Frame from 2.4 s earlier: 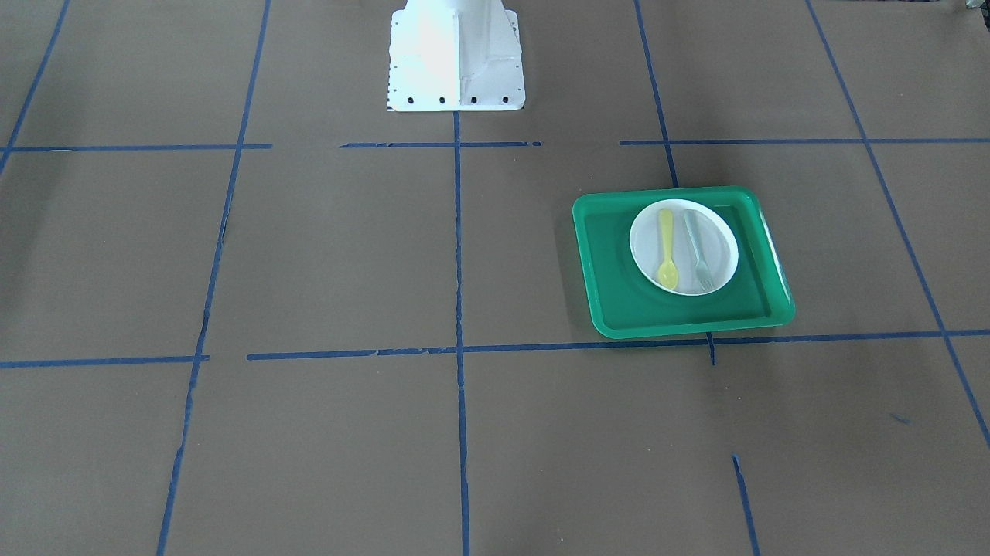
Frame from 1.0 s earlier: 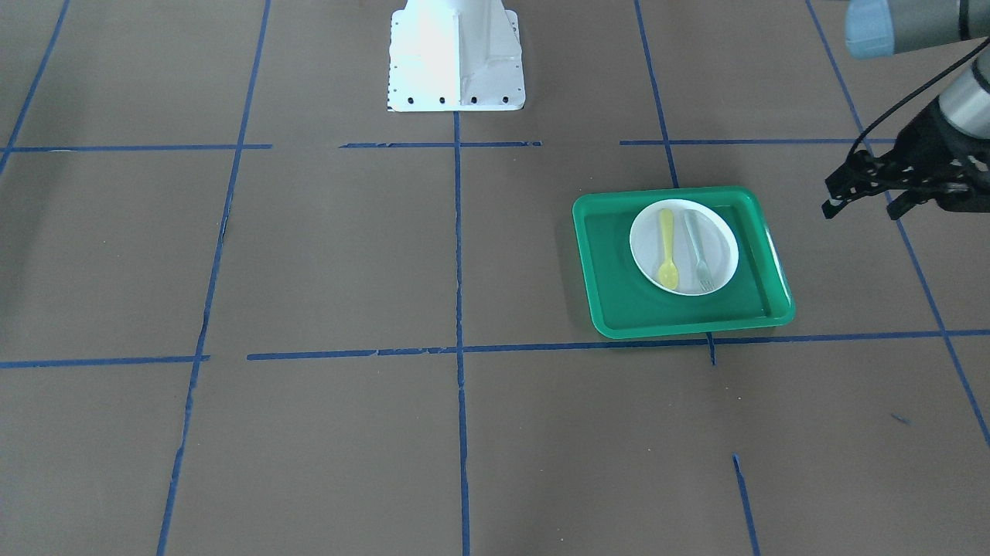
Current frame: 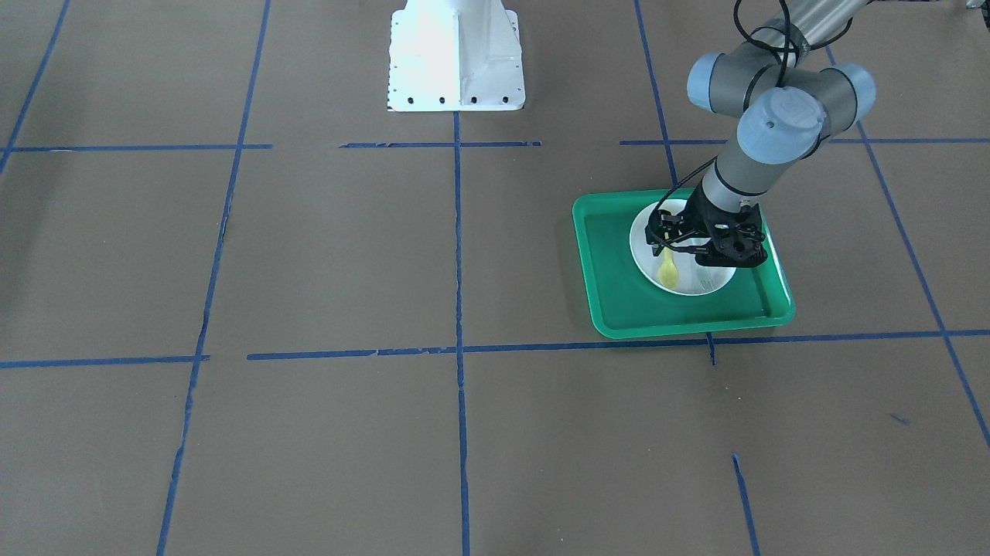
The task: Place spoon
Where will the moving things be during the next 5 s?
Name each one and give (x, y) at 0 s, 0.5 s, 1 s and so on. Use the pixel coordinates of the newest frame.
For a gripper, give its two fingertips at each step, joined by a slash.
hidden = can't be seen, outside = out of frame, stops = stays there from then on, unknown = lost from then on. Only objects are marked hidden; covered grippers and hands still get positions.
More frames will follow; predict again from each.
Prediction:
yellow spoon: (667, 252) (667, 252) (667, 252) (665, 252) (664, 252) (665, 253) (667, 253) (669, 246) (671, 238) (664, 237) (636, 248)
robot's left gripper: (705, 254)/(656, 252) (690, 254)/(654, 253) (685, 254)/(652, 252) (681, 257)/(652, 256) (673, 255)/(656, 254) (672, 255)/(660, 254) (672, 254)/(661, 253) (682, 244)/(674, 243) (707, 231)/(697, 231) (656, 234)/(647, 234) (625, 254)/(616, 254)

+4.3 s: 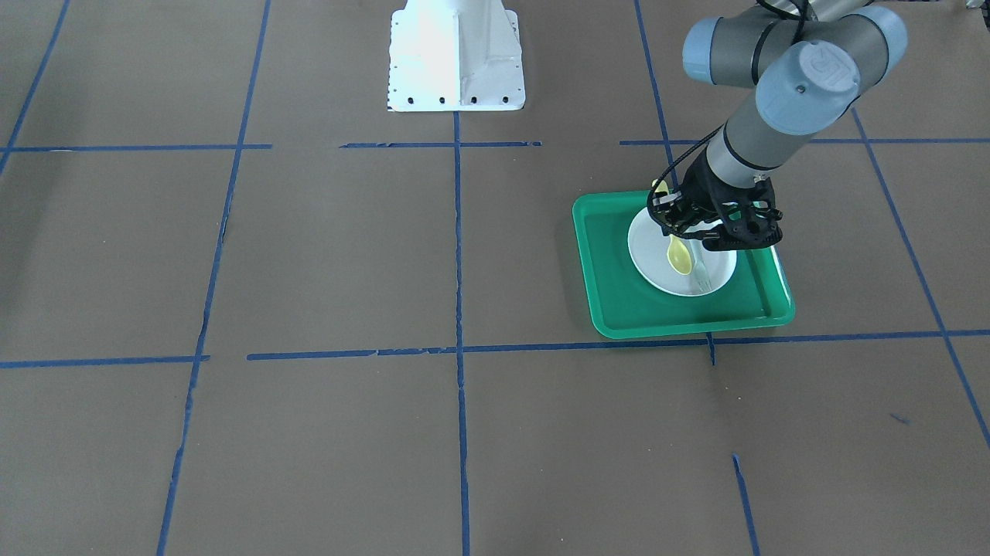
yellow spoon: (673, 233) (646, 244) (618, 255) (612, 256) stops
robot's left gripper: (675, 230)/(666, 231) (631, 248)/(622, 249) (618, 256)/(610, 256) (614, 254)/(606, 255) (634, 251)/(592, 253) (644, 249)/(594, 250) (693, 237)/(636, 236) (828, 236)/(760, 230) outside/(930, 227) outside outside

